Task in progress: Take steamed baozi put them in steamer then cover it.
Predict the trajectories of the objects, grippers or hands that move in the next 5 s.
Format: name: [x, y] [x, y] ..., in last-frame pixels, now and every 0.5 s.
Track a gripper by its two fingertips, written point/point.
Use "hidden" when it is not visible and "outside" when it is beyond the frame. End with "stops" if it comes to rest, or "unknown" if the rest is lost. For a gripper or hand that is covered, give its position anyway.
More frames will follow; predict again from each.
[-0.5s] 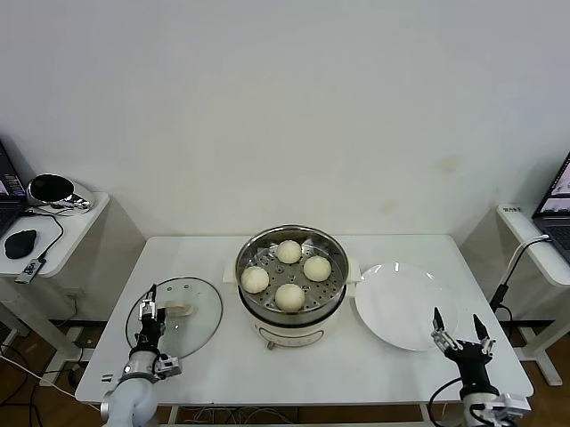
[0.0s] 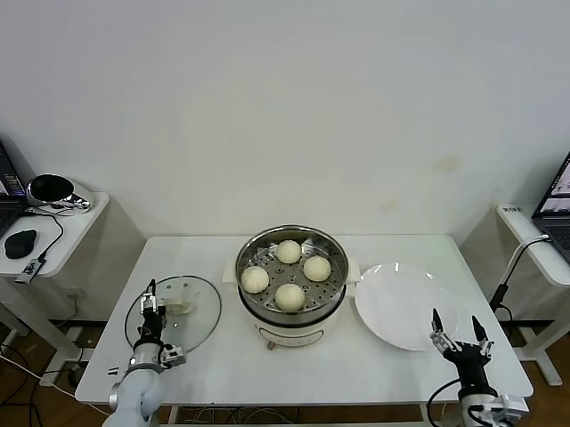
glass lid with white handle: [173, 316] [172, 316] [172, 316] [166, 314] [152, 308] [144, 299] [160, 279] [205, 265] [256, 252] [295, 256] [297, 265]
robot's left gripper: [153, 277]/[163, 296] [155, 274]/[165, 294] [152, 275]/[162, 293] [154, 286]/[158, 294] [147, 289]/[148, 291] [112, 272]/[114, 275] [128, 247]/[130, 249] [183, 232]/[185, 235] [239, 216]/[240, 218] [285, 220]/[286, 222] [289, 229]/[290, 231]
robot's right gripper: [471, 315]/[435, 307] [470, 316]/[434, 308] [470, 316]/[434, 309] [471, 316]/[434, 308] [470, 310]/[434, 303] [472, 307]/[435, 300] [473, 307]/[435, 300] [474, 314]/[436, 307] [475, 318]/[437, 311] [472, 322]/[434, 316] [470, 324]/[432, 318]

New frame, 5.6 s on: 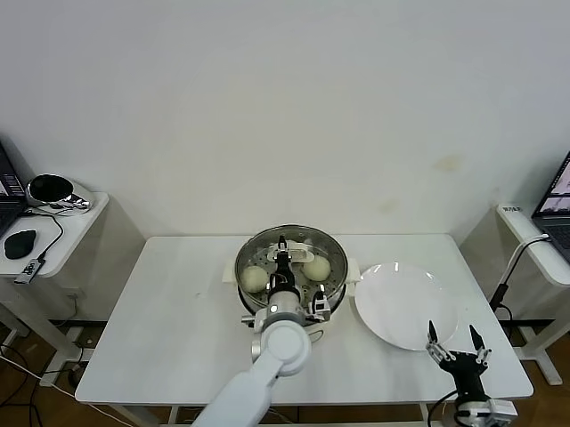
robot's left gripper: [283, 233]/[283, 236] [281, 235]/[281, 238] [278, 233]/[280, 246] [281, 231]/[290, 259] [232, 224]/[260, 251] [179, 288]/[218, 300] [169, 344]/[209, 351] [165, 356]/[206, 361] stops
robot's right gripper: [469, 324]/[431, 319] [469, 325]/[431, 320] [467, 325]/[429, 320] [466, 326]/[428, 321] [449, 327]/[412, 327] [432, 337]/[396, 341] [432, 343]/[395, 348] [429, 347]/[392, 351] [431, 344]/[394, 348] [435, 342]/[398, 345] [432, 345]/[395, 348]

